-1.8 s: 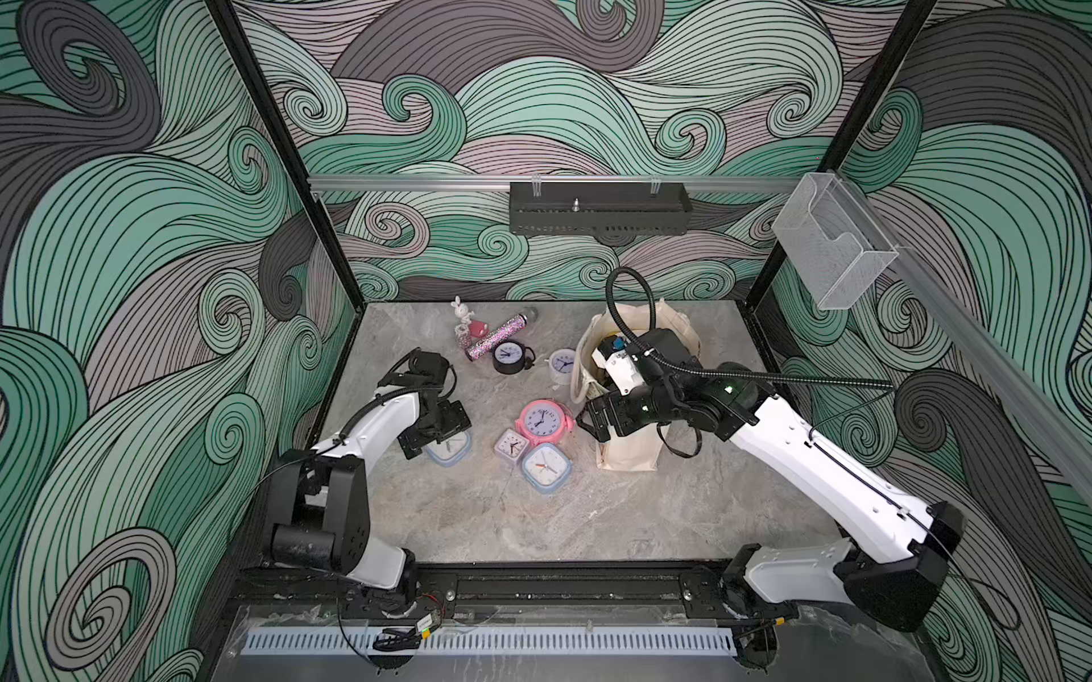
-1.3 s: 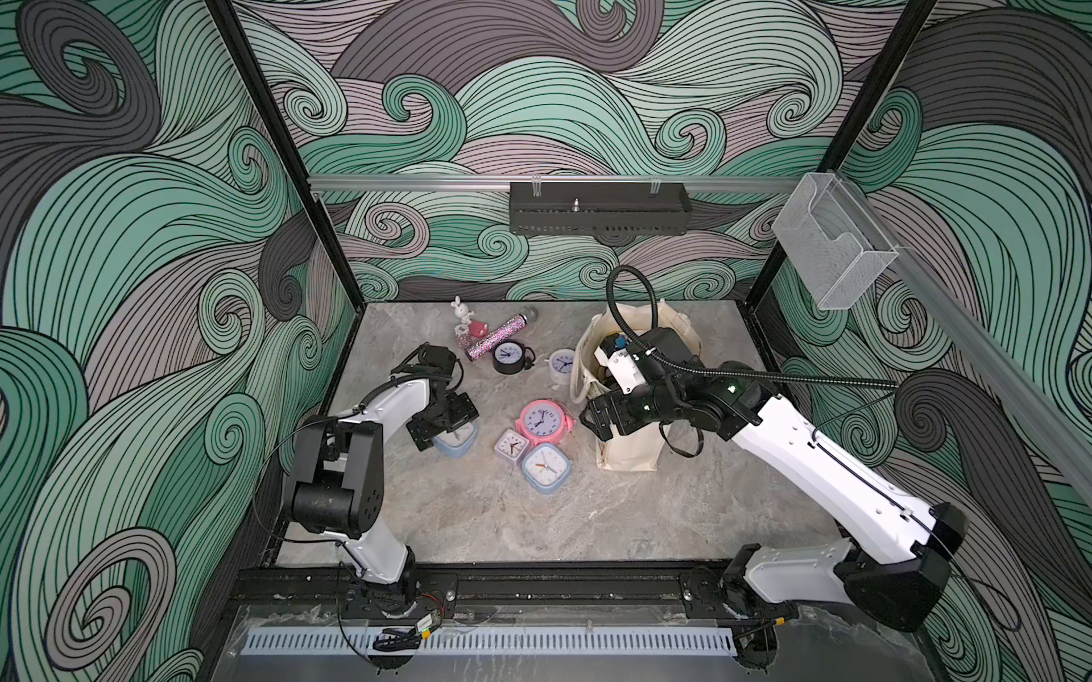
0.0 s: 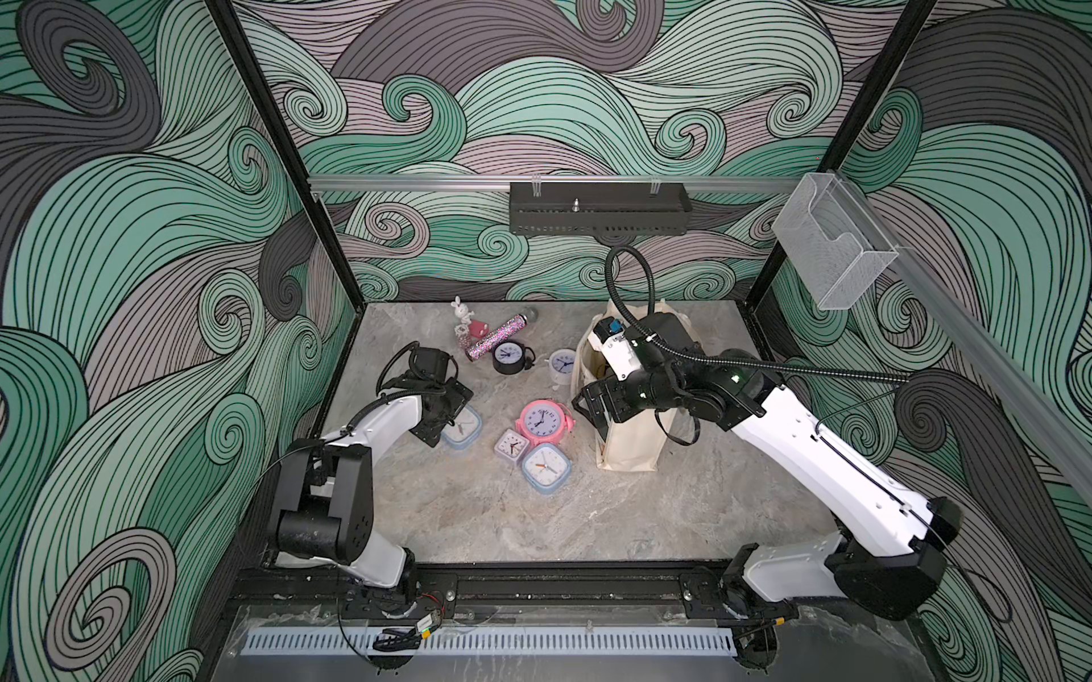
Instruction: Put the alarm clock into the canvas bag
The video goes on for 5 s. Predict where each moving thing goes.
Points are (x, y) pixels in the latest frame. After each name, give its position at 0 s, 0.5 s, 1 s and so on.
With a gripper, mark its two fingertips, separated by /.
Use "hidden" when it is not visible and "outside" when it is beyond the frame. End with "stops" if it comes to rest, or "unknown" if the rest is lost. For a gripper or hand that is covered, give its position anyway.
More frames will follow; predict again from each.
light blue square clock: (461, 428) (465, 424) (468, 422) (469, 423) (469, 423) (469, 423) (468, 420) (471, 402) (497, 382) (531, 364) (551, 353)
robot's left gripper: (438, 433)/(463, 399) (440, 410)/(474, 387) (451, 424)/(489, 411) (447, 427)/(487, 416) (450, 427)/(490, 417) (449, 429)/(489, 420) (449, 431)/(487, 422) (448, 423)/(486, 413) (495, 352)/(529, 356) (552, 354)/(576, 382) (545, 350)/(572, 379)
robot's right gripper: (574, 405)/(614, 384) (574, 405)/(613, 385) (558, 423)/(595, 397) (554, 427)/(591, 401) (554, 429)/(591, 403) (555, 430)/(591, 404) (555, 430)/(591, 404) (557, 425)/(594, 400) (589, 365)/(629, 357) (571, 363)/(608, 353) (555, 367)/(582, 359)

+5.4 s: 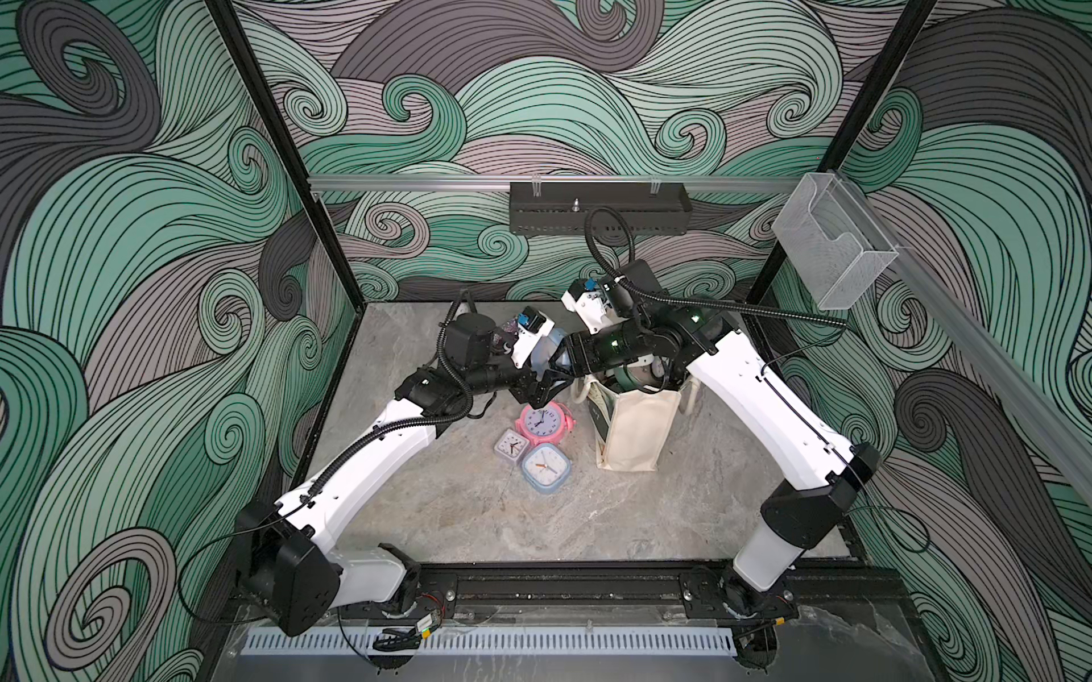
light blue square clock: (551, 353) (551, 355) (593, 355) (635, 355) (630, 367) (626, 380) hidden hidden hidden hidden hidden
robot's left gripper: (544, 350)/(571, 379) (542, 350)/(570, 378) (528, 349)/(565, 365) (559, 362)/(591, 376) (560, 367)/(592, 380) (560, 369)/(592, 381) (549, 373)/(586, 384) (499, 418)/(540, 428) (485, 450)/(520, 459) (488, 443)/(522, 457) (494, 439)/(524, 451)
robot's right gripper: (551, 364)/(574, 359) (556, 359)/(572, 355) (640, 320)/(658, 320) (640, 355)/(658, 355) (633, 389)/(650, 386) (627, 396)/(655, 390) (621, 378)/(662, 372) (610, 379)/(652, 369) (571, 438)/(607, 411) (564, 437)/(599, 409) (562, 438)/(597, 409)

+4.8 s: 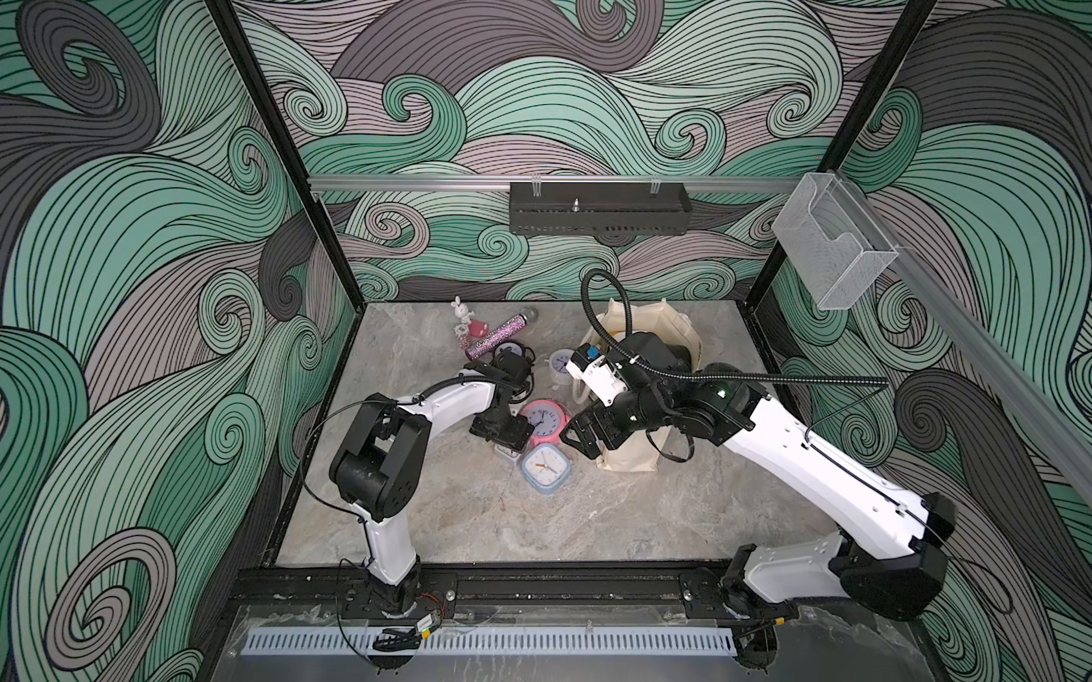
small pale pink square clock: (508, 445) (507, 443) (505, 431) (529, 400) (552, 370) (556, 370) (556, 370) (560, 370) (655, 341) (660, 373) hidden
robot's left gripper: (493, 438)/(524, 451) (497, 441)/(524, 451) (488, 434)/(513, 442) (515, 370)/(538, 384) (547, 365)/(565, 387) (548, 368)/(566, 389) (548, 368)/(566, 389) (540, 361)/(571, 394) (524, 355)/(561, 378) stops
robot's right gripper: (562, 438)/(597, 409) (562, 438)/(597, 409) (565, 432)/(600, 406) (577, 390)/(613, 377) (556, 382)/(590, 373) (551, 380)/(574, 374) (552, 382)/(566, 379) (560, 376)/(572, 374) (648, 342)/(662, 344) (654, 387)/(669, 388) (653, 396)/(677, 396)

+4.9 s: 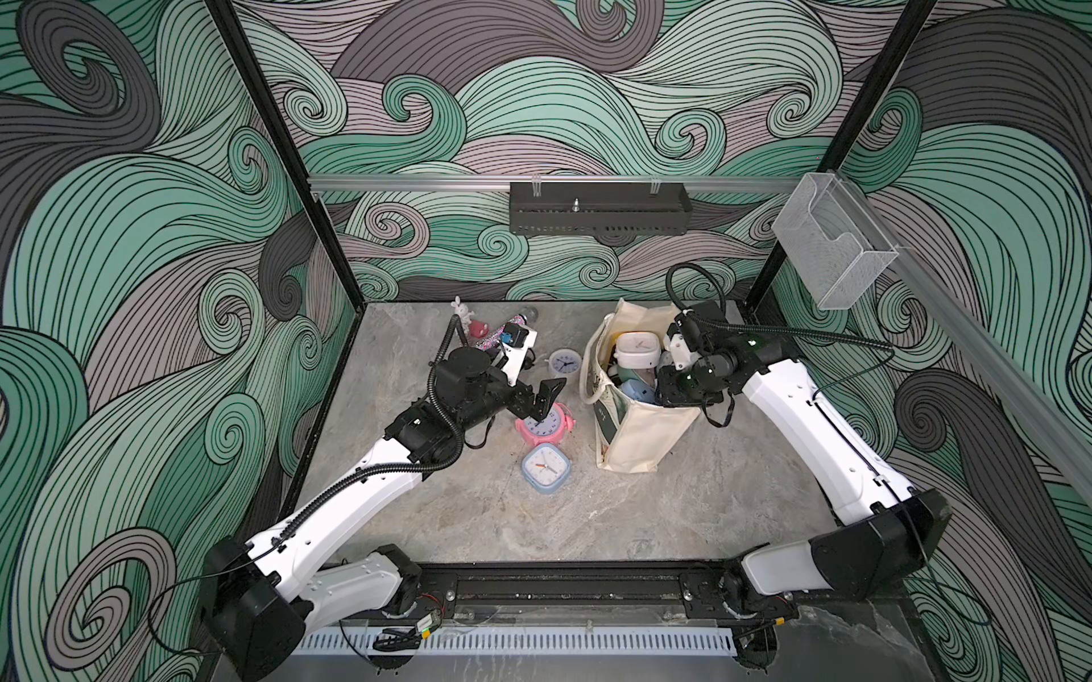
light blue square clock: (544, 467) (544, 467) (544, 467) (548, 469) (549, 468) (550, 466) (551, 462) (552, 443) (560, 415) (576, 388) (583, 384)
robot's left gripper: (527, 356)/(565, 381) (522, 357)/(562, 379) (521, 401)/(558, 422) (521, 456)/(554, 478) (525, 462)/(554, 494) (533, 453)/(561, 485) (535, 457)/(562, 488) (532, 457)/(561, 485) (527, 409)/(563, 435) (559, 378)/(591, 412) (567, 371)/(600, 406)
robot's right gripper: (656, 399)/(677, 399) (644, 383)/(682, 383) (640, 373)/(684, 373) (649, 426)/(688, 422) (652, 438)/(688, 434) (652, 439)/(688, 434) (652, 440)/(688, 434) (650, 430)/(688, 425) (640, 396)/(680, 394) (601, 369)/(636, 366) (582, 382)/(609, 377)

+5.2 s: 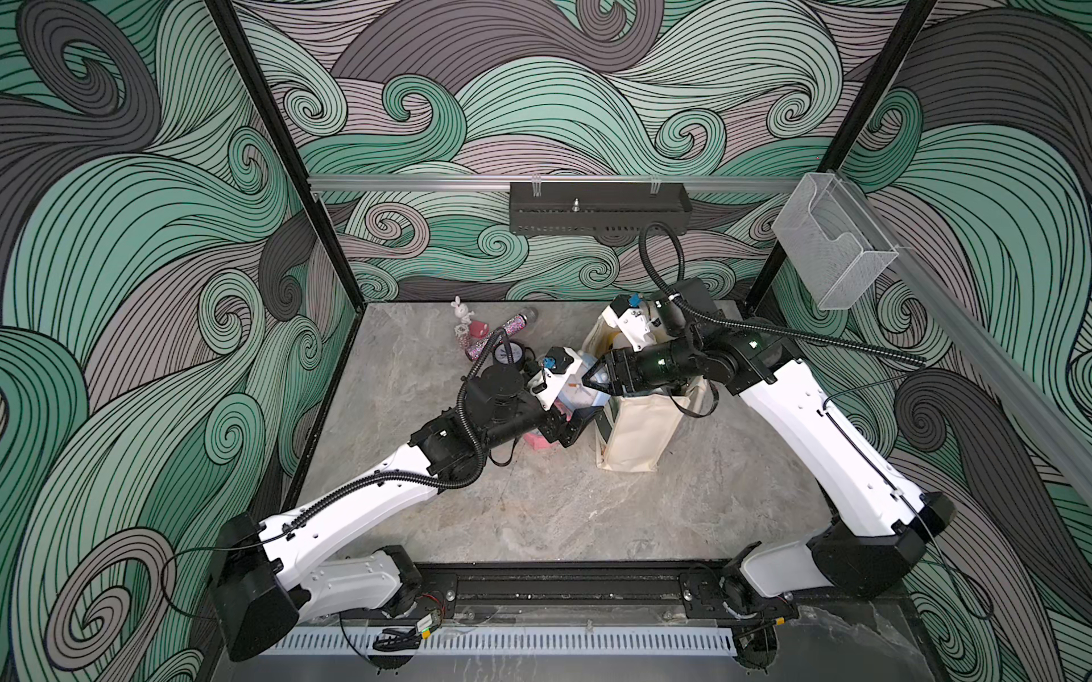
light blue square clock: (584, 384) (585, 384) (642, 338) (632, 348) (622, 357) (599, 365) stops
robot's left gripper: (568, 372)/(600, 407) (568, 371)/(602, 407) (545, 368)/(585, 394) (554, 365)/(592, 382) (557, 372)/(593, 385) (555, 365)/(591, 375) (536, 368)/(577, 378) (500, 410)/(540, 424) (503, 424)/(534, 450) (512, 413)/(535, 443) (521, 419)/(546, 444)
robot's right gripper: (584, 381)/(607, 378) (589, 381)/(603, 378) (646, 334)/(663, 334) (624, 362)/(641, 360) (624, 381)/(643, 378) (622, 368)/(666, 361) (621, 365)/(667, 358) (627, 397)/(669, 388) (627, 418)/(664, 407) (635, 439)/(670, 426) (633, 440)/(667, 428)

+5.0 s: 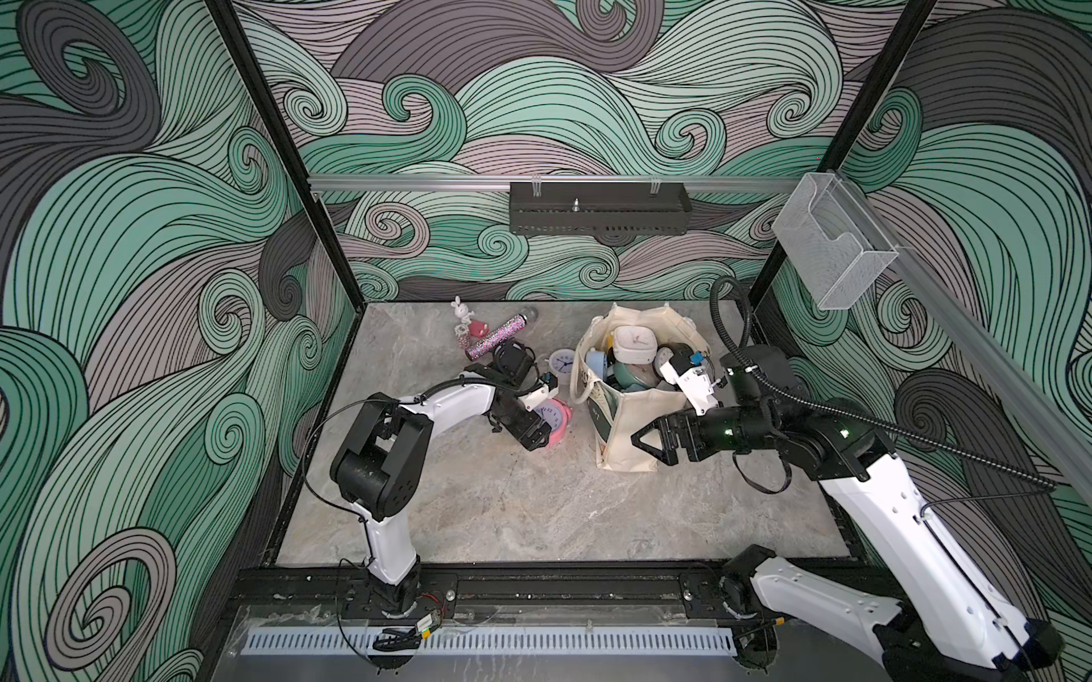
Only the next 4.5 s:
pink twin-bell alarm clock: (546, 419) (546, 419) (546, 421) (546, 421) (546, 421) (546, 420) (531, 409) (527, 359) (537, 342) (544, 339)
robot's left gripper: (521, 419)/(546, 444) (523, 424)/(555, 442) (519, 423)/(554, 439) (522, 428)/(559, 443) (521, 433)/(558, 446) (524, 433)/(554, 443) (508, 435)/(538, 444) (502, 380)/(536, 387) (526, 363)/(558, 372) (531, 364)/(562, 372)
robot's right gripper: (633, 440)/(667, 428) (631, 442)/(666, 430) (633, 443)/(668, 431) (633, 444)/(668, 431) (633, 443)/(668, 431) (632, 444)/(667, 433) (632, 431)/(669, 420) (610, 382)/(647, 378) (563, 347)/(594, 349) (551, 338)/(571, 341)

